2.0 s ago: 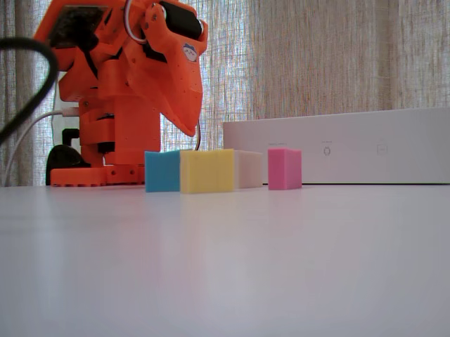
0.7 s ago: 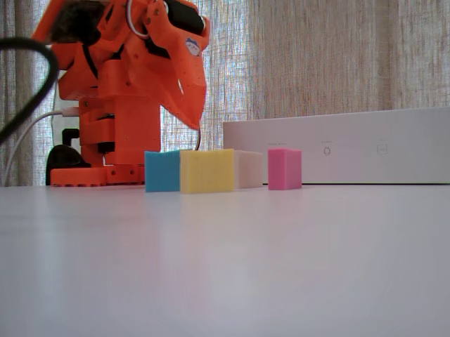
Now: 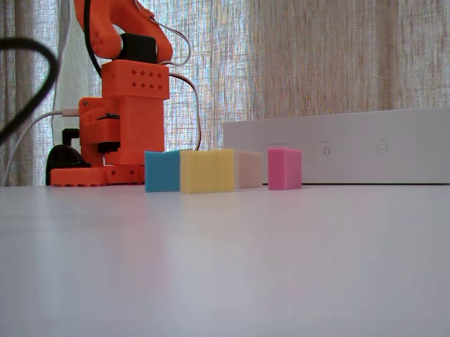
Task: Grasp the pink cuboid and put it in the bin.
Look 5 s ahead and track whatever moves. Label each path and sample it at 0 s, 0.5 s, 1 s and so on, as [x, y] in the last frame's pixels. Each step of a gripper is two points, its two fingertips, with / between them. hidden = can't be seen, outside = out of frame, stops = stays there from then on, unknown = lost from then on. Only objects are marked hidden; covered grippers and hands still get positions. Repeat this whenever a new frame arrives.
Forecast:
pink cuboid: [285, 168] [285, 168] [285, 168] [285, 168] [285, 168] [284, 168] [283, 161] [285, 135] hidden [333, 89] hidden
orange gripper: outside outside [260, 113]/[330, 95] [252, 135]/[319, 121] [252, 157]/[311, 148] [258, 171]/[297, 168] [266, 165]/[290, 160] [269, 138]/[291, 133] outside [332, 87]/[355, 73] [357, 61]/[400, 25]

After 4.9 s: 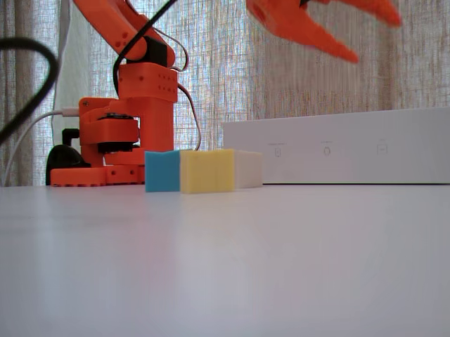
orange gripper: [357, 61]/[400, 25] outside outside outside [200, 135]/[202, 131] stops

